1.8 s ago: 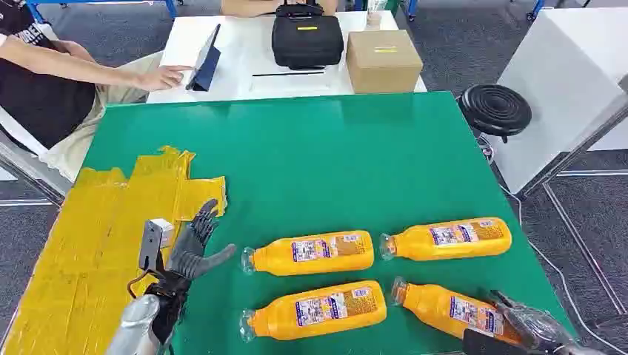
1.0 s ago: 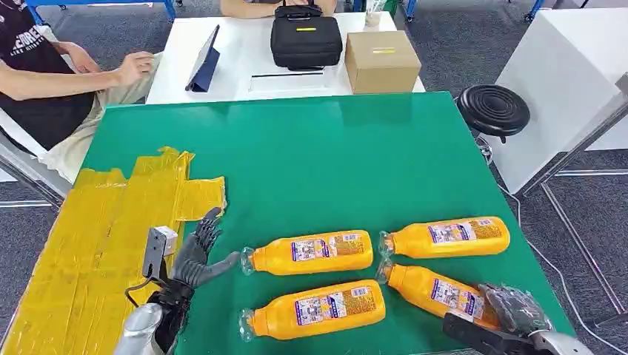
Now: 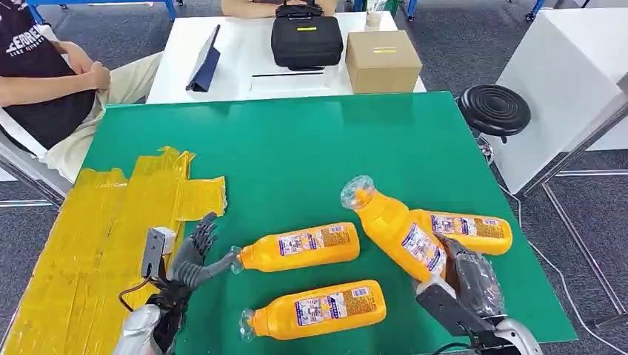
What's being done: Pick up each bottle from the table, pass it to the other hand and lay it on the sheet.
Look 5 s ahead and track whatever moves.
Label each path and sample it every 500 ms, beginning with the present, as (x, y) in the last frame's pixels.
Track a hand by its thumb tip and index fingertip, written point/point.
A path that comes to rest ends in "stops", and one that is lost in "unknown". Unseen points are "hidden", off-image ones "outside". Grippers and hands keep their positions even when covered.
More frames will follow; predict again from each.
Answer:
orange juice bottle: (402, 235) (381, 202) (357, 172) (326, 163) (315, 162) (286, 154) (275, 154) (269, 158) (260, 168) (253, 174) (251, 175)
orange juice bottle: (316, 311) (316, 311) (316, 309) (314, 302) (313, 301) (311, 299) (312, 302) stops
left robot hand: (235, 254)/(214, 214) (254, 227)/(232, 177) (274, 206)/(255, 146) (300, 209)/(285, 140) (306, 209)/(286, 143) (311, 199)/(283, 136) (302, 186)/(285, 121) (299, 184)/(280, 123) (291, 186)/(271, 126) (284, 187)/(268, 142) (282, 186)/(269, 152)
right robot hand: (422, 280)/(436, 235) (389, 248)/(413, 202) (356, 219)/(388, 172) (330, 208)/(360, 160) (322, 208)/(349, 160) (300, 208)/(323, 148) (290, 206)/(308, 147) (285, 207)/(300, 151) (276, 214)/(290, 162) (268, 219)/(282, 170) (264, 223)/(279, 165)

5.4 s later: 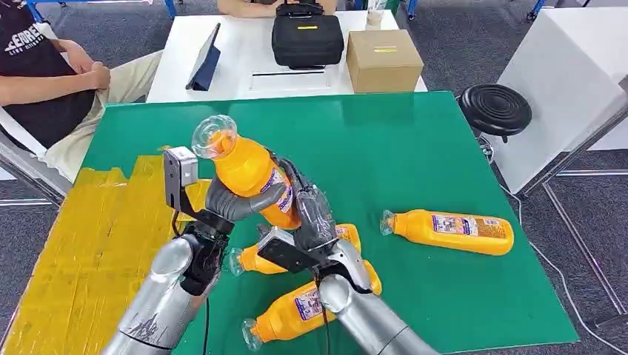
orange juice bottle: (250, 175) (201, 179) (150, 190) (144, 206) (148, 222) (153, 239) (159, 245) (164, 236) (165, 228) (165, 224) (166, 222)
left robot hand: (284, 185)/(270, 152) (238, 186)/(219, 154) (163, 204)/(164, 164) (156, 221)/(159, 180) (166, 237)/(166, 197) (177, 253)/(173, 214) (182, 259)/(179, 220) (197, 250)/(188, 208) (197, 242)/(182, 196) (190, 233)/(171, 182) (179, 221)/(158, 163)
right robot hand: (261, 228)/(278, 157) (303, 240)/(333, 167) (398, 215)/(450, 152) (429, 209)/(489, 149) (441, 209)/(503, 151) (453, 209)/(518, 152) (453, 204)/(518, 146) (451, 199)/(514, 142) (449, 206)/(510, 149) (457, 211)/(514, 153) (481, 207)/(531, 146)
human hand on the left: (101, 66)/(109, 77) (101, 66)/(109, 77) (101, 66)/(109, 77) (101, 66)/(109, 77) (101, 66)/(109, 77) (101, 66)/(109, 77) (89, 48)/(99, 60) stops

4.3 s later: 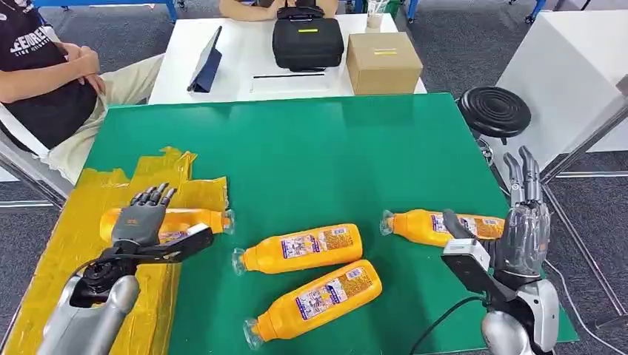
left robot hand: (194, 237)/(176, 189) (183, 226)/(163, 170) (172, 214)/(150, 152) (169, 208)/(143, 142) (181, 209)/(154, 145) (182, 205)/(155, 142) (183, 204)/(157, 143) (189, 212)/(166, 150) (198, 222)/(179, 160) (204, 227)/(184, 164) (210, 226)/(188, 163)
right robot hand: (447, 212)/(507, 155) (471, 209)/(524, 149) (495, 205)/(541, 143) (494, 208)/(531, 143) (512, 204)/(515, 158) (516, 245)/(511, 185) (506, 270)/(502, 208) (497, 269)/(501, 215) (469, 256)/(488, 214) (438, 252)/(455, 208) (422, 248)/(436, 204)

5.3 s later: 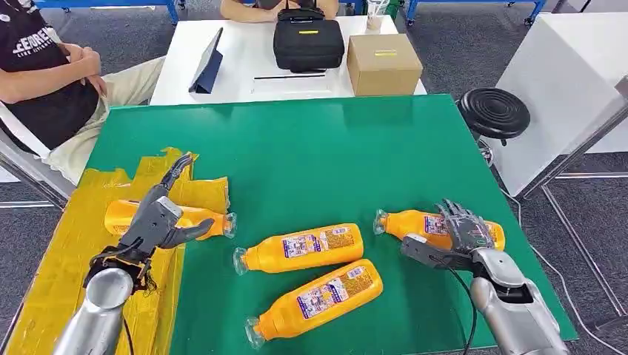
orange juice bottle: (442, 230) (442, 230) (442, 229) (437, 225) (435, 232) (433, 234) (430, 235) (407, 219) (366, 187) (336, 178) (305, 168)
orange juice bottle: (299, 248) (299, 248) (299, 248) (299, 248) (299, 248) (299, 248) (299, 248) (292, 249) (282, 249) stops
left robot hand: (212, 222)/(190, 157) (212, 218)/(191, 155) (208, 224)/(186, 163) (208, 225)/(186, 167) (210, 227)/(187, 169) (210, 228)/(187, 170) (210, 232)/(189, 174) (216, 240)/(196, 179) (232, 237)/(214, 174) (251, 222)/(235, 159) (271, 207)/(257, 143)
right robot hand: (424, 245)/(439, 205) (444, 249)/(456, 210) (465, 247)/(477, 206) (456, 245)/(468, 205) (454, 253)/(467, 215) (451, 254)/(464, 216) (446, 256)/(460, 219) (428, 246)/(444, 207) (393, 224)/(411, 176) (365, 215)/(384, 163) (336, 206)/(357, 150)

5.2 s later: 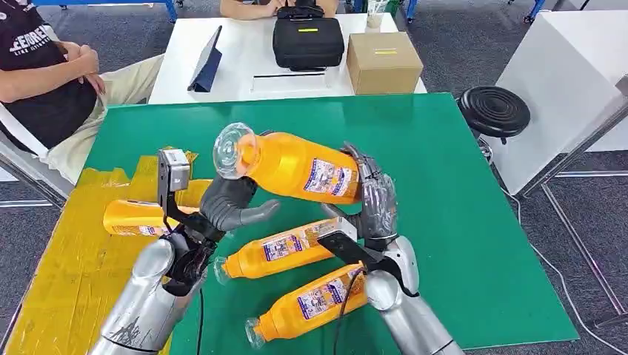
orange juice bottle: (292, 167) (277, 166) (255, 164) (254, 157) (231, 155) (199, 157) (173, 159) (147, 162) (87, 158) (70, 182) (94, 209)
left robot hand: (278, 203)/(270, 132) (277, 199)/(274, 128) (271, 190)/(262, 124) (263, 178)/(247, 111) (252, 170)/(231, 104) (235, 165)/(212, 106) (213, 162)/(189, 117) (190, 159)/(167, 127) (136, 153)/(98, 121) (106, 187)/(82, 147) (107, 231)/(114, 182)
right robot hand: (324, 206)/(344, 147) (310, 204)/(330, 145) (301, 202)/(318, 142) (291, 201)/(312, 144) (269, 200)/(290, 143) (246, 202)/(264, 143) (234, 208)/(249, 147) (222, 214)/(233, 151) (272, 204)/(293, 136) (359, 179)/(390, 107) (400, 175)/(432, 105)

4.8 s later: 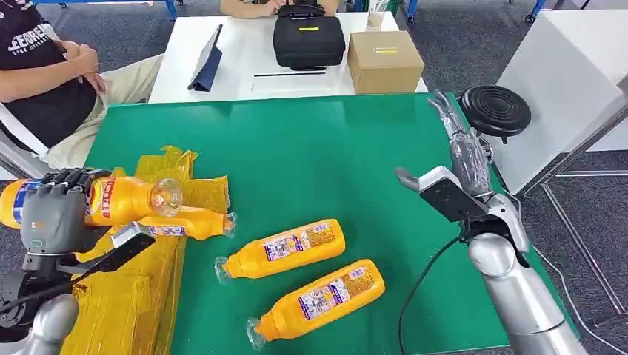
orange juice bottle: (167, 221) (167, 221) (167, 220) (167, 219) (153, 186) (168, 131) (209, 78) (191, 79) stops
orange juice bottle: (86, 201) (107, 222) (129, 243) (146, 256) (150, 259) (147, 258) (143, 256) (171, 231) stops
left robot hand: (98, 224)/(106, 173) (120, 243)/(127, 195) (143, 263)/(149, 218) (162, 275)/(166, 230) (167, 278)/(169, 234) (165, 276)/(167, 233) (162, 273)/(163, 231) (182, 257)/(178, 214) (182, 247)/(174, 199) (175, 229)/(152, 174) (167, 211)/(130, 149)
right robot hand: (397, 172)/(430, 100) (404, 180)/(436, 111) (409, 189)/(441, 123) (405, 196)/(435, 130) (401, 199)/(429, 133) (396, 199)/(424, 133) (391, 198)/(418, 132) (388, 202)/(413, 136) (387, 206)/(410, 140) (375, 210)/(385, 149) (362, 215)/(360, 158)
human hand on the left: (89, 49)/(98, 61) (89, 49)/(98, 61) (89, 49)/(98, 61) (114, 128)/(99, 153) (118, 165)/(110, 193) (143, 132)/(157, 153) (199, 95)/(225, 109) (181, 96)/(203, 117) (149, 108)/(157, 121) (148, 148)/(152, 168) (148, 189)/(146, 215)
human hand on the right: (81, 82)/(101, 94) (81, 82)/(101, 94) (81, 82)/(101, 94) (89, 87)/(106, 96) (99, 94)/(112, 99) (96, 87)/(109, 92) (86, 73)/(101, 78) (88, 69)/(104, 75) (95, 77)/(110, 86) (97, 82)/(112, 90) (100, 87)/(114, 94)

